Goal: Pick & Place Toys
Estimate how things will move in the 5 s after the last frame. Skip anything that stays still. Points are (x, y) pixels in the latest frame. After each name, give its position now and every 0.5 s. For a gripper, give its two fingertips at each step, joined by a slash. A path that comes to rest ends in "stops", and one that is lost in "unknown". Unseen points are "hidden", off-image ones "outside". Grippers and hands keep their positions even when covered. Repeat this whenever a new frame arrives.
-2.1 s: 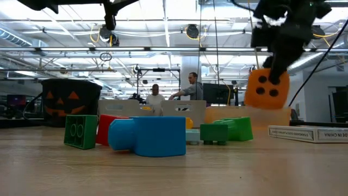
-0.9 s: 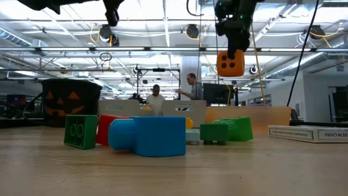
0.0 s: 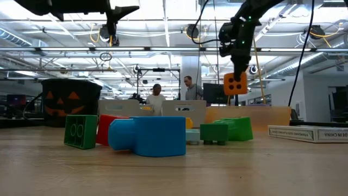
orange die: (235, 84) (226, 93) (226, 102) (226, 107) (227, 109) (227, 111) (227, 112) (228, 111) stops
robot's right gripper: (237, 79)/(240, 81) (229, 87)/(232, 89) (226, 97)/(232, 99) (227, 104)/(232, 106) (228, 107)/(233, 109) (227, 107)/(233, 109) (228, 107)/(233, 109) (227, 104)/(233, 106) stops

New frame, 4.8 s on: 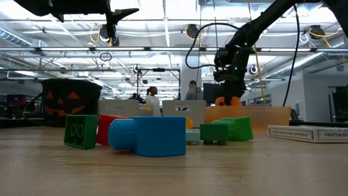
orange die: (228, 108) (227, 109) (227, 109) (226, 105) (225, 100) (224, 97) (223, 97) (227, 105) (227, 109) (227, 109) (229, 113)
robot's left gripper: (140, 9)/outside (140, 9)/outside (140, 12)/outside (161, 39)/(163, 28) (196, 64)/(200, 56) (207, 73)/(211, 68) (214, 83)/(220, 78) (210, 89)/(216, 84) (202, 81)/(207, 76) (199, 68)/(203, 62) (199, 68)/(203, 62)
robot's right gripper: (228, 103)/(235, 105) (228, 104)/(234, 105) (227, 104)/(234, 105) (226, 100)/(230, 104) (227, 93)/(230, 97) (225, 90)/(229, 97) (223, 91)/(228, 97) (230, 104)/(234, 107) (228, 103)/(233, 107) (225, 102)/(233, 109) (226, 104)/(234, 110)

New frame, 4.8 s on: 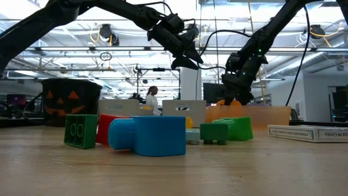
robot's left gripper: (199, 67)/(203, 61) (199, 68)/(203, 62) (200, 59)/(203, 51) (179, 26)/(180, 16) (157, 12)/(157, 0) outside outside outside (158, 49)/(163, 36) (180, 67)/(190, 59) (171, 102)/(182, 98)
robot's right gripper: (227, 104)/(236, 111) (226, 100)/(234, 106) (223, 83)/(232, 88) (219, 58)/(227, 69) (213, 18)/(219, 37) (202, 28)/(210, 50) (188, 18)/(193, 46) (202, 33)/(207, 50) (231, 53)/(232, 65) (250, 51)/(252, 68) (249, 46)/(254, 66)

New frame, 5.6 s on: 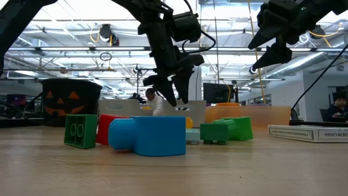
yellow block: (184, 124) (184, 124) (184, 124) (186, 124) (189, 124) (191, 124) (192, 124) (195, 119) (200, 92) (205, 65) (208, 53)
robot's left gripper: (176, 104)/(186, 101) (177, 111)/(187, 108) (178, 116)/(189, 114) (177, 118)/(188, 116) (180, 118)/(189, 116) (180, 120)/(188, 118) (178, 121)/(186, 119) (180, 120)/(187, 116) (184, 105)/(190, 100) (196, 65)/(200, 57) (199, 51)/(202, 40)
robot's right gripper: (247, 46)/(253, 66) (247, 47)/(253, 66) (246, 47)/(253, 66) (246, 46)/(253, 66) (246, 46)/(253, 66) (246, 46)/(253, 66) (246, 46)/(253, 66) (246, 46)/(253, 66) (246, 46)/(252, 65) (241, 53)/(247, 70) (221, 59)/(227, 72)

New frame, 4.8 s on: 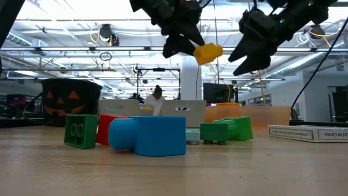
yellow block: (208, 54) (209, 52) (211, 48) (218, 40) (221, 37) (225, 31) (224, 31) (248, 85) (258, 117) (262, 128) (262, 128)
bright green block: (234, 129) (234, 129) (234, 129) (234, 129) (234, 129) (234, 129) (234, 129) (234, 129) (222, 129) (220, 129) (220, 129)
robot's left gripper: (198, 54)/(202, 43) (198, 52)/(201, 41) (201, 50)/(203, 39) (210, 39)/(213, 27) (210, 41)/(212, 30) (217, 33)/(219, 21) (215, 32)/(217, 20) (215, 11)/(216, 1) (212, 18)/(214, 10) (186, 57)/(192, 46) (168, 85)/(180, 79)
robot's right gripper: (227, 59)/(234, 73) (224, 52)/(226, 70) (216, 31)/(215, 55) (217, 27)/(215, 54) (216, 27)/(215, 54) (212, 16)/(211, 46) (216, 11)/(214, 41) (225, 2)/(221, 34) (229, 29)/(228, 57) (232, 36)/(231, 63) (233, 42)/(233, 68)

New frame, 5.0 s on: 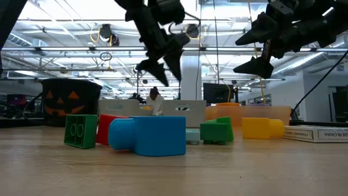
small black toy piece: hidden hidden hidden hidden hidden hidden (173, 4) (176, 6) (182, 9) (186, 11) (186, 11)
robot's left gripper: (168, 85)/(180, 79) (162, 115)/(175, 113) (164, 125)/(176, 124) (165, 124)/(172, 124) (176, 77)/(181, 72) outside outside outside outside outside outside
robot's right gripper: (233, 42)/(233, 68) (234, 44)/(235, 71) (234, 44)/(235, 71) (234, 44)/(235, 71) (234, 35)/(234, 65) (226, 1)/(222, 32) outside outside outside outside outside

